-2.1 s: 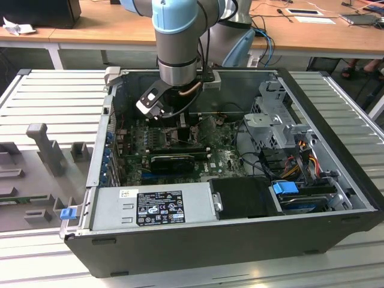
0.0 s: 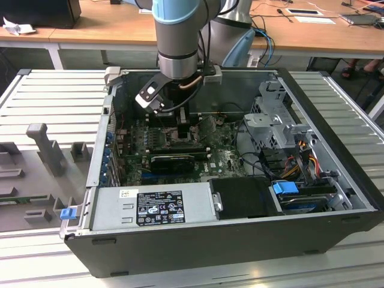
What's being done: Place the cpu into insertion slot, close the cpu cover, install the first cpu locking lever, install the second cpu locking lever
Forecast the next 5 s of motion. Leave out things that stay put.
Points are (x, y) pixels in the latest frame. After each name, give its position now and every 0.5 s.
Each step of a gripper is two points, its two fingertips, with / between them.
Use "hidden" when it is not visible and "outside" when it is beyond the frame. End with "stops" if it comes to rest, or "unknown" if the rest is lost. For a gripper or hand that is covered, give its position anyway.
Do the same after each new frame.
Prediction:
gripper: (183, 140)/(182, 129) (183, 135)/(182, 134) (182, 134)/(182, 134) (182, 134)/(182, 134) (183, 133)/(183, 133) (184, 133)/(184, 133) (184, 133)/(184, 133) (184, 130)/(184, 130) (185, 129)/(185, 129) (185, 129)/(185, 128) (185, 126)/(185, 126)

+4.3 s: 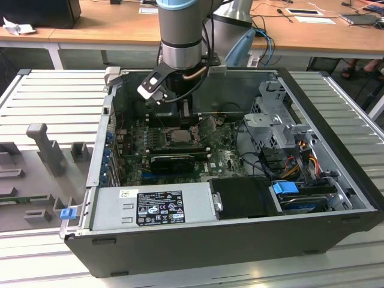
gripper: (185, 129)/(185, 129) (185, 127)/(185, 127) (186, 125)/(186, 125) (190, 125)/(190, 125) (193, 124)/(193, 124) (193, 122)/(193, 122) (196, 121)/(196, 121) (201, 121)/(201, 121) (207, 121)/(207, 121) (213, 121)/(213, 121) (220, 122)/(220, 122)

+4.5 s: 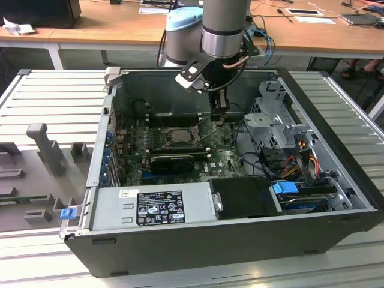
metal CPU socket cover: (205, 128) (205, 128) (204, 128) (204, 128) (202, 127) (200, 126) (198, 126) (193, 128) (188, 132) (183, 135) (182, 136)
gripper: (213, 121)/(213, 121) (220, 122)/(220, 122) (223, 123)/(223, 123) (221, 125)/(221, 125) (217, 125)/(217, 125) (214, 125)/(214, 125) (212, 125)/(212, 125) (210, 125)/(210, 125) (202, 125)/(202, 125) (195, 126)/(195, 126) (194, 128)/(194, 128)

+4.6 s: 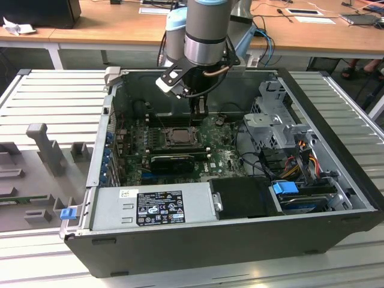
gripper: (195, 126)/(195, 126) (193, 129)/(193, 128) (190, 128)/(190, 128) (187, 128)/(187, 128) (183, 128)/(183, 128) (181, 128)/(181, 128) (180, 128)/(180, 128) (180, 127)/(180, 127) (180, 125)/(180, 125) (180, 122)/(180, 122) (180, 122)/(180, 122)

